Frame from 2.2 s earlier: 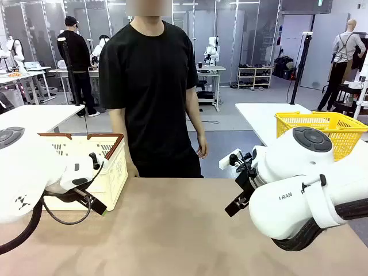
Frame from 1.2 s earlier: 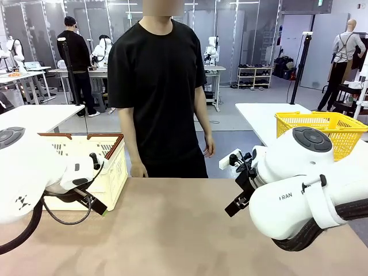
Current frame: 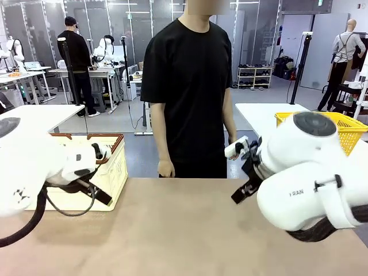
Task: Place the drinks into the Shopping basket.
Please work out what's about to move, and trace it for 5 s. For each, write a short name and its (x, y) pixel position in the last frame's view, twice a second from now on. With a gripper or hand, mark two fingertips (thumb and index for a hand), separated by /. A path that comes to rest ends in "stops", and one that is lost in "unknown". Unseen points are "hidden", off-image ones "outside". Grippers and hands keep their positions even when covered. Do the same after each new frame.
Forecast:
green Chilsung cider can: hidden hidden hidden hidden hidden hidden hidden hidden hidden (269, 140) (277, 164)
human hand on the left: (174, 175)/(169, 178) (188, 175)/(183, 179) (191, 176)/(187, 179) (192, 177)/(187, 181) (197, 177)/(192, 182) (205, 176)/(200, 181) (236, 163)/(233, 167) (290, 132)/(295, 134) (288, 129)/(291, 137) (272, 133)/(270, 150) (262, 146)/(260, 158)
human hand on the right: (229, 153)/(233, 159) (235, 152)/(239, 158) (236, 152)/(239, 158) (233, 152)/(236, 158) (234, 151)/(236, 157) (235, 151)/(237, 157) (236, 151)/(237, 156) outside outside (239, 151)/(241, 156) (238, 149)/(240, 155)
robot's left gripper: (109, 204)/(90, 191) (110, 180)/(87, 170) (108, 186)/(84, 175) (88, 202)/(63, 194) (69, 221)/(43, 217) stops
robot's right gripper: (257, 187)/(236, 201) (268, 159)/(239, 171) (271, 165)/(240, 175) (291, 186)/(260, 192) (301, 213)/(272, 212) (302, 212)/(272, 211) stops

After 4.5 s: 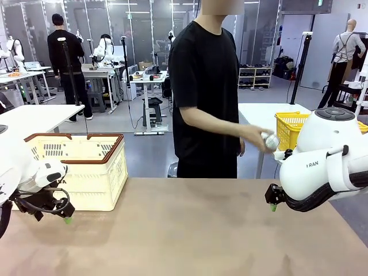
green Chilsung cider can: (269, 140) (277, 164) (286, 187) (293, 206) (293, 206) (293, 206) (293, 206) (293, 206) (293, 206) (293, 207) (291, 201)
green Chilsung cider can: hidden hidden hidden hidden hidden hidden hidden hidden (230, 124) (209, 128) (190, 131)
human hand on the left: (272, 133)/(270, 150) (262, 146)/(260, 158) (251, 158)/(249, 166) (241, 167)/(238, 171) (272, 135)/(273, 136) (299, 121)/(305, 122) (286, 122)/(293, 126) (259, 117)/(264, 123) (234, 114)/(239, 122) (210, 123)/(216, 130) (189, 128)/(196, 135)
human hand on the right: (239, 151)/(241, 156) (238, 149)/(240, 155) (237, 148)/(239, 154) (237, 148)/(239, 153) outside outside outside outside (231, 115)/(228, 134) (216, 122)/(216, 142) (204, 133)/(206, 150)
robot's right gripper: (303, 210)/(274, 209) (303, 210)/(274, 209) (303, 210)/(274, 209) (307, 205)/(277, 205) (323, 179)/(291, 180) (320, 179)/(289, 181) (315, 186)/(286, 187) (309, 194)/(281, 194) (304, 198)/(282, 197) (298, 201)/(289, 201) (301, 198)/(284, 198)

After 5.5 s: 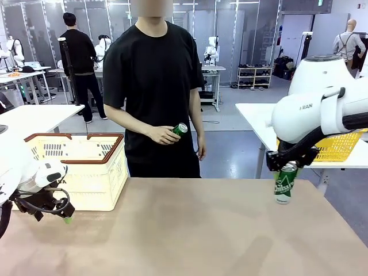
green Chilsung cider can: (285, 183) (255, 188) (224, 193) (194, 198) (187, 208) stops
green Chilsung cider can: (175, 133) (172, 135) (169, 136) (166, 137) (170, 137) (171, 137) (172, 136) (174, 137) hidden (180, 137) (182, 138)
human hand on the left: (174, 129)/(181, 137) (172, 129)/(177, 139) (169, 130)/(174, 140) (167, 130)/(171, 141) (169, 131)/(175, 141) (170, 132)/(175, 141) (171, 132)/(178, 141) (174, 131)/(179, 142) (176, 132)/(182, 142) (178, 133)/(183, 142) (180, 134)/(185, 142)
robot's right gripper: (295, 176)/(278, 178) (252, 178)/(238, 184) (208, 183)/(196, 191) (198, 189)/(187, 197) (192, 199)/(180, 206) (192, 198)/(178, 208) (196, 191)/(180, 206) (203, 177)/(188, 194) (257, 170)/(239, 186) (323, 183)/(297, 193) (333, 191)/(303, 197)

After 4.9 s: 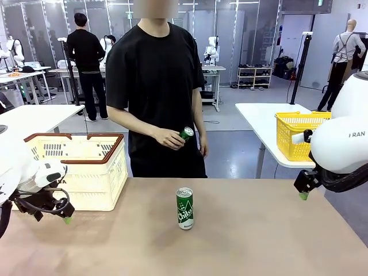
green Chilsung cider can: (182, 137) (181, 139) (185, 147) (190, 181) (194, 201) stops
human hand on the left: (180, 133)/(185, 142) (179, 135)/(184, 143) (183, 142)/(186, 152) (190, 173)/(189, 183) (195, 182)/(195, 189) (195, 162)/(201, 166) (196, 167)/(198, 171) (193, 166)/(193, 171) (181, 167)/(179, 172) (168, 169)/(165, 174) (154, 171)/(151, 175)
human hand on the right: (201, 152)/(204, 158) (200, 152)/(204, 159) (201, 152)/(205, 159) (203, 148)/(206, 154) (210, 145)/(212, 151) (224, 145)/(226, 151) (247, 141)/(251, 146) (298, 128)/(312, 130) (296, 126)/(309, 128) (262, 125)/(272, 131) (228, 131)/(235, 138)
robot's left gripper: (68, 222)/(42, 218) (85, 216)/(64, 208) (128, 194)/(110, 182) (165, 186)/(147, 174) (172, 191)/(155, 179) (141, 209)/(125, 194) (132, 210)/(117, 196) (168, 198)/(153, 184) (189, 197)/(175, 182) (194, 195)/(180, 180) (194, 195)/(179, 181)

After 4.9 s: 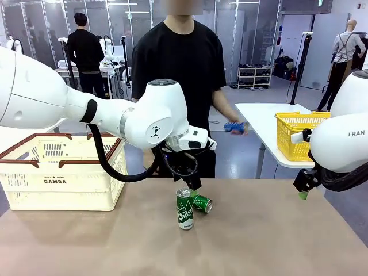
green Chilsung cider can: (185, 209) (185, 209) (185, 209) (185, 209) (185, 209) (180, 199) (165, 169) (160, 148) (156, 131) (148, 130) (112, 125)
blue drink can: (236, 127) (208, 145) (198, 144) (197, 144) (198, 143) (198, 144) (202, 145) (211, 147) (220, 149) (230, 153) (238, 157)
human hand on the left: (157, 171)/(153, 175) (146, 171)/(142, 175) (140, 172)/(136, 176) (140, 173)/(136, 177) (141, 173)/(137, 177) (141, 173)/(137, 177) (143, 173)/(139, 177) (150, 173)/(146, 177) (158, 174)/(154, 177) (166, 174)/(162, 178) (171, 175)/(166, 179)
human hand on the right: (235, 124)/(242, 132) (208, 145)/(214, 150) (199, 145)/(203, 150) (198, 144)/(203, 150) (198, 144)/(203, 150) (198, 145)/(203, 150) (200, 148)/(207, 153) (209, 150)/(216, 154) (218, 153)/(226, 156) (228, 157)/(236, 160) (235, 161)/(243, 164)
robot's left gripper: (194, 195)/(179, 180) (194, 204)/(180, 189) (194, 211)/(181, 197) (192, 211)/(183, 201) (187, 209)/(185, 207) (187, 204)/(178, 195) (170, 164)/(161, 156) (165, 132)/(155, 124) (164, 132)/(154, 124) (156, 131)/(145, 124) (116, 121)/(103, 118)

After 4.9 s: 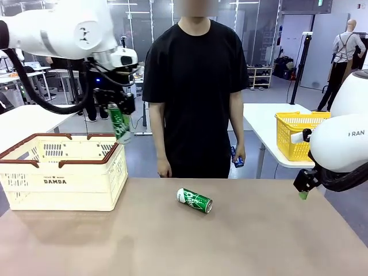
green Chilsung cider can: (120, 124) (77, 131) (45, 138) (34, 143) (40, 149) (45, 156) (49, 164) (49, 174) (49, 180) stops
blue drink can: (237, 156) (240, 160) (240, 162) (234, 159) (224, 157) (215, 155) (208, 154) (203, 151) (199, 150) (202, 150) (208, 149)
human hand on the left: (171, 175)/(167, 179) (170, 174)/(165, 178) (167, 172)/(162, 176) (160, 171)/(157, 174) (153, 170)/(150, 173) (146, 170)/(144, 173) (141, 170)/(139, 174) (138, 171)/(136, 175) (137, 171)/(135, 175) (139, 172)/(136, 176) (141, 172)/(139, 176)
human hand on the right: (234, 160)/(242, 163) (237, 164)/(245, 168) (236, 165)/(245, 169) (229, 163)/(239, 167) (220, 161)/(230, 165) (211, 159)/(220, 163) (204, 157)/(214, 161) (200, 155)/(208, 159) (196, 154)/(205, 157) (201, 153)/(208, 155) (210, 150)/(213, 155)
robot's left gripper: (125, 123)/(113, 119) (75, 126)/(59, 125) (49, 136)/(33, 137) (42, 139)/(25, 140) (44, 142)/(28, 143) (53, 152)/(39, 152) (56, 165)/(42, 164) (55, 174)/(42, 174) (56, 178)/(44, 177) (58, 178)/(44, 177) (61, 176)/(42, 175)

